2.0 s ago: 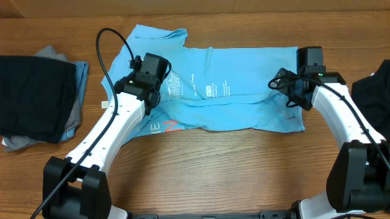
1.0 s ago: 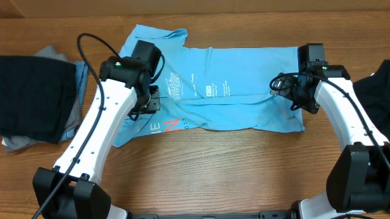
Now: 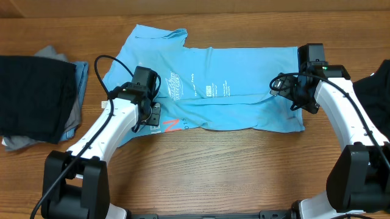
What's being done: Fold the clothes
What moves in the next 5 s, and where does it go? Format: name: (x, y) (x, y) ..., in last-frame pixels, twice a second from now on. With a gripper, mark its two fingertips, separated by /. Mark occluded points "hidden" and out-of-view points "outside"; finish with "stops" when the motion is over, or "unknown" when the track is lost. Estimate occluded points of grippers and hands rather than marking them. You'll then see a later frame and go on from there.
robot's left gripper: (137, 116)/(153, 118) (138, 114)/(153, 116) (136, 114)/(148, 116) (140, 116)/(145, 117) (132, 110)/(132, 110) (122, 82)/(122, 82) (107, 76)/(107, 76) (111, 68)/(112, 68) (108, 50)/(108, 50) (116, 49)/(116, 49) (103, 58)/(128, 63)

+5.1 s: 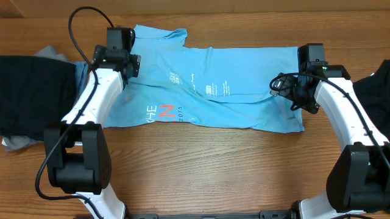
robot's left gripper: (101, 57)/(127, 62) (135, 95)/(136, 95) (135, 117)/(137, 116) (130, 126)/(133, 126) (128, 127)/(132, 126) (128, 128)/(132, 127) (127, 128)/(131, 127) (127, 128)/(131, 127) (124, 129)/(127, 128) (122, 129)/(125, 129) (121, 130)/(123, 129)
robot's right gripper: (277, 93)/(304, 105) (277, 93)/(304, 105) (277, 91)/(303, 103) (293, 96)/(308, 103) (286, 84)/(296, 93) (283, 89)/(290, 97) (284, 87)/(289, 95) (289, 92)/(289, 92) (293, 81)/(293, 81) (298, 74)/(298, 74) (304, 72)/(304, 72)

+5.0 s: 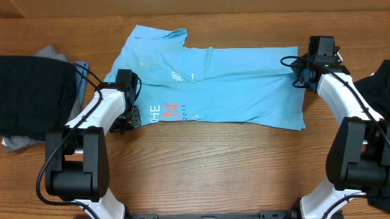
robot's left gripper: (121, 130)/(123, 129) (121, 120)/(121, 120) (131, 120)/(131, 120) (128, 123)/(128, 123) (122, 119)/(122, 118) (117, 126)/(117, 126) (115, 128)/(115, 128) (119, 112)/(119, 112) (126, 123)/(126, 123) (126, 124)/(127, 124) (126, 133)/(126, 132)
robot's right gripper: (304, 72)/(304, 72) (299, 66)/(317, 80) (294, 107)/(294, 107) (289, 124)/(289, 124) (297, 125)/(297, 125) (303, 125)/(303, 125) (308, 129)/(308, 129) (301, 100)/(301, 100) (287, 119)/(287, 119) (289, 122)/(289, 122) (294, 127)/(294, 127)

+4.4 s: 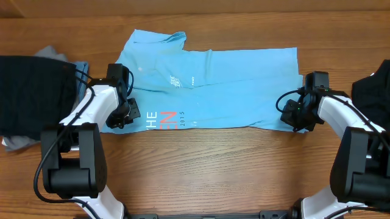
light blue t-shirt: (198, 86) (200, 87) (203, 89) stops
robot's left gripper: (126, 123)/(126, 123) (126, 130)/(127, 130) (124, 127)/(124, 127) (110, 70)/(133, 63) (118, 60)/(145, 51) (130, 42)/(152, 34) (135, 41)/(155, 34) (134, 43)/(153, 37) (134, 43)/(151, 38) (140, 42)/(156, 40) (138, 35)/(155, 33)
robot's right gripper: (288, 122)/(288, 122) (294, 126)/(294, 126) (297, 127)/(298, 127) (295, 63)/(322, 76) stops

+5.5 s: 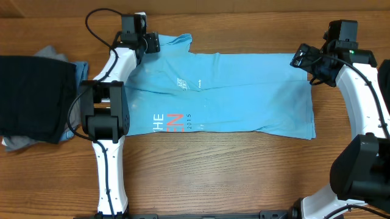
robot's left gripper: (139, 42)/(156, 40) (139, 40)/(155, 39) (139, 38)/(155, 36) (141, 39)/(157, 37) (144, 39)/(157, 37) (144, 41)/(154, 40) (144, 42)/(148, 41) (145, 38)/(146, 38) (145, 26)/(145, 26) (151, 28)/(151, 28) (151, 29)/(152, 29)
robot's right gripper: (296, 62)/(322, 75) (296, 62)/(322, 75) (296, 62)/(322, 75) (296, 62)/(322, 75) (296, 62)/(322, 75) (296, 62)/(322, 75) (296, 62)/(322, 75) (296, 62)/(322, 75) (296, 62)/(322, 75) (296, 62)/(322, 75) (296, 51)/(320, 58)

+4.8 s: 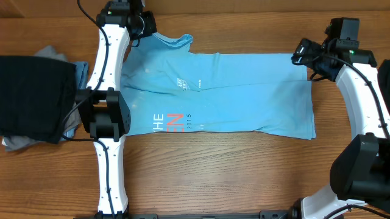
robot's left gripper: (151, 28)/(151, 28) (150, 33)/(153, 32) (147, 35)/(152, 33) (146, 36)/(151, 34) (146, 36)/(151, 34) (146, 36)/(151, 34) (139, 35)/(150, 31) (141, 45)/(151, 40) (138, 43)/(149, 40) (142, 44)/(147, 42) (144, 41)/(144, 41)
robot's right gripper: (297, 55)/(323, 68) (302, 53)/(324, 56) (293, 60)/(315, 59) (295, 61)/(308, 59) (295, 56)/(307, 55) (297, 58)/(304, 57) stops

